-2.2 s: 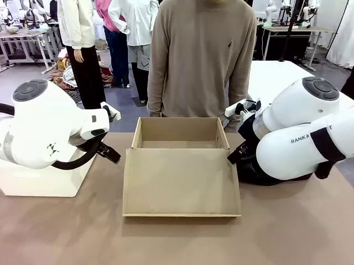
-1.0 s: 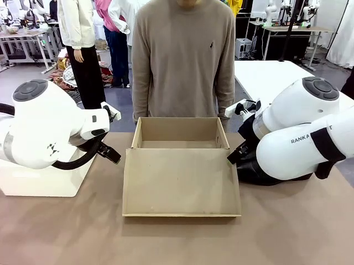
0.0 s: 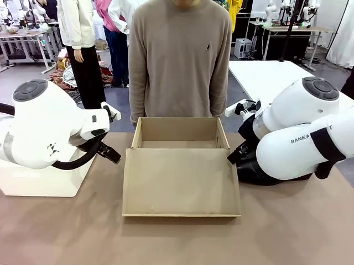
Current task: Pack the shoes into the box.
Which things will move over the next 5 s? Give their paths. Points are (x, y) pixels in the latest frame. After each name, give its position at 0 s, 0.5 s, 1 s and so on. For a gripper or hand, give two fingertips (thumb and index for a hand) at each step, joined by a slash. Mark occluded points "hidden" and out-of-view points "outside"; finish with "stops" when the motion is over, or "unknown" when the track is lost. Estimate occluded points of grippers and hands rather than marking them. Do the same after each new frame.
white tissue paper sheet: (51, 142) (51, 142) (51, 142) (51, 142) (51, 142) (51, 142) (51, 142) (51, 142) (51, 142) (51, 142) (70, 114)
hand on the left: outside outside outside outside outside outside outside outside (108, 115)/(99, 116) (89, 119)/(80, 118) (110, 96)/(102, 96)
hand on the right: outside outside outside outside outside outside outside outside outside (218, 129)/(221, 136) (199, 102)/(198, 113)
robot's left gripper: (118, 163)/(99, 152) (118, 159)/(99, 148) (118, 147)/(99, 134) (114, 130)/(96, 115) (111, 116)/(96, 101) (105, 104)/(96, 90) (100, 95)/(92, 85) (100, 95)/(91, 85) (100, 96)/(91, 86) (94, 97)/(87, 88) (95, 98)/(87, 88)
robot's right gripper: (248, 148)/(230, 161) (250, 146)/(232, 159) (259, 129)/(240, 141) (267, 112)/(247, 124) (272, 105)/(253, 118) (280, 92)/(266, 106) (283, 90)/(274, 105) (284, 89)/(275, 104) (284, 89)/(275, 104) (289, 89)/(280, 104) (297, 84)/(291, 99)

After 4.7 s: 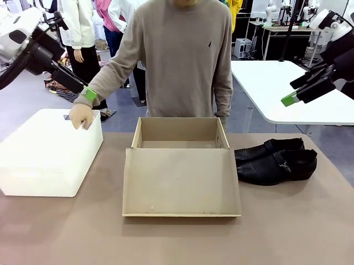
white tissue paper sheet: (51, 142) (82, 95) (147, 84) (177, 104) (182, 112) (183, 117) (183, 122) (184, 137) (184, 154) (185, 168) (185, 167)
hand on the left: (86, 129)/(77, 128) (127, 74)/(119, 74) (177, 56)/(173, 62) (175, 76)/(171, 83) (174, 90)/(173, 98) (162, 110)/(162, 123) (151, 131)/(150, 147) (159, 138)/(159, 158) (173, 143)/(172, 165) (185, 148)/(182, 171) (196, 161)/(187, 182)
hand on the right: (218, 129)/(221, 136) (185, 85)/(182, 98) (183, 63)/(176, 81) (211, 109)/(205, 115) (219, 115)/(213, 121) (215, 107)/(214, 116) (212, 98)/(214, 111) (204, 99)/(207, 111) (195, 102)/(197, 111) (188, 113)/(191, 120) (189, 145)/(197, 152)
robot's right gripper: (291, 88)/(283, 102) (302, 83)/(298, 101) (309, 89)/(312, 110) (309, 88)/(312, 109) (302, 95)/(307, 115) (301, 99)/(308, 119) (297, 113)/(303, 130) (296, 112)/(303, 130) (294, 112)/(300, 129) (291, 113)/(297, 129) (286, 121)/(294, 136)

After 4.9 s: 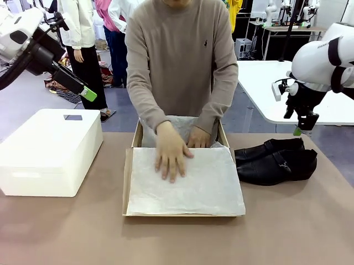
black leather shoe: (268, 151) (268, 151) (268, 151) (268, 151) (268, 151) (268, 151) (268, 151) (268, 150) (271, 139) (275, 126) (279, 113)
hand on the left: (192, 156)/(183, 176) (212, 181)/(201, 204) (166, 124)/(160, 136) (175, 104)/(176, 117) (169, 120)/(170, 128) (184, 97)/(181, 102) (165, 117)/(161, 123) outside outside outside outside
hand on the right: (189, 145)/(196, 152) (192, 144)/(198, 152) (182, 113)/(188, 128) (192, 116)/(190, 125) (193, 119)/(191, 127) (215, 104)/(218, 109) outside outside outside outside outside
robot's right gripper: (287, 119)/(295, 135) (282, 125)/(289, 140) (281, 128)/(288, 142) (280, 132)/(287, 145) (280, 133)/(286, 147) (281, 135)/(286, 149) (281, 140)/(285, 149) (283, 145)/(284, 147) (284, 144)/(285, 144) (294, 128)/(294, 128) (299, 109)/(299, 109)

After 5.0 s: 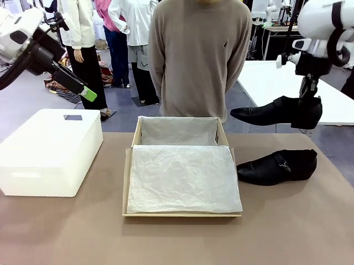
black leather shoe: (279, 113) (261, 107) (246, 103) (246, 104) (225, 106) (196, 112) (185, 119) (182, 128) (181, 133) (181, 137) (182, 144)
robot's right gripper: (299, 109)/(299, 109) (280, 97)/(280, 98) (269, 99)/(269, 99) (269, 99)/(269, 99) (248, 102)/(248, 102) (219, 108)/(218, 108) (207, 114)/(206, 115) (203, 121)/(203, 121) (203, 126)/(203, 127) (201, 132)/(201, 132) (201, 133)/(201, 134)

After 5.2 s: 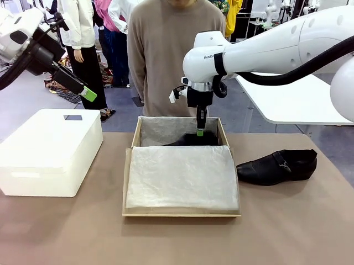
black leather shoe: (183, 147) (184, 149) (184, 149) (184, 149) (184, 149) (184, 149) (184, 149) (184, 149) (184, 149) (184, 135) (179, 133)
hand on the left: outside outside outside outside outside outside (140, 128)/(136, 133) (158, 110)/(153, 116) (172, 102)/(169, 109) (169, 120)/(168, 129) (165, 126)/(169, 135)
hand on the right: outside outside outside outside outside outside (221, 129)/(224, 135) (209, 125)/(212, 131) (201, 144)/(204, 151) (195, 131)/(198, 145) (196, 121)/(194, 138)
robot's right gripper: (201, 132)/(201, 135) (202, 126)/(202, 134) (203, 120)/(203, 131) (203, 121)/(203, 131) (220, 98)/(222, 108) (255, 92)/(261, 104) (268, 102)/(274, 116) (267, 103)/(274, 116) (269, 105)/(275, 118) (285, 119)/(294, 133) (289, 131)/(297, 145)

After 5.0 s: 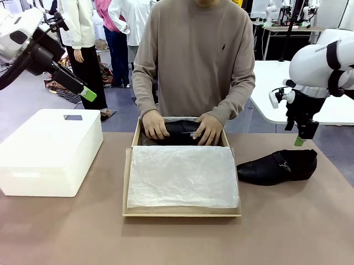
black leather shoe: (278, 167) (278, 167) (278, 167) (278, 167) (278, 167) (278, 167) (278, 167) (278, 167) (277, 167) (278, 159) (281, 145)
white tissue paper sheet: (182, 163) (182, 163) (182, 162) (182, 156) (183, 162) (183, 166) stops
hand on the left: (165, 126)/(169, 135) (159, 122)/(158, 131) (147, 104)/(138, 113) (150, 102)/(149, 111) (152, 119)/(163, 129) (170, 126)/(163, 141) (177, 124)/(169, 139) (173, 114)/(170, 128) (170, 82)/(168, 88) (168, 104)/(165, 109) (153, 118)/(148, 124)
hand on the right: (196, 121)/(194, 138) (195, 131)/(189, 142) (196, 128)/(190, 140) (204, 116)/(207, 122) (208, 122)/(214, 127) (189, 125)/(192, 138) (183, 127)/(191, 145) (188, 117)/(198, 133) (206, 90)/(210, 99) (210, 119)/(215, 124) (221, 129)/(224, 135)
robot's right gripper: (289, 131)/(297, 145) (288, 133)/(296, 147) (288, 134)/(296, 148) (291, 138)/(299, 152) (291, 142)/(298, 155) (290, 145)/(297, 158) (288, 148)/(295, 162) (288, 154)/(293, 162) (290, 158)/(292, 160) (295, 155)/(295, 156) (301, 142)/(301, 143)

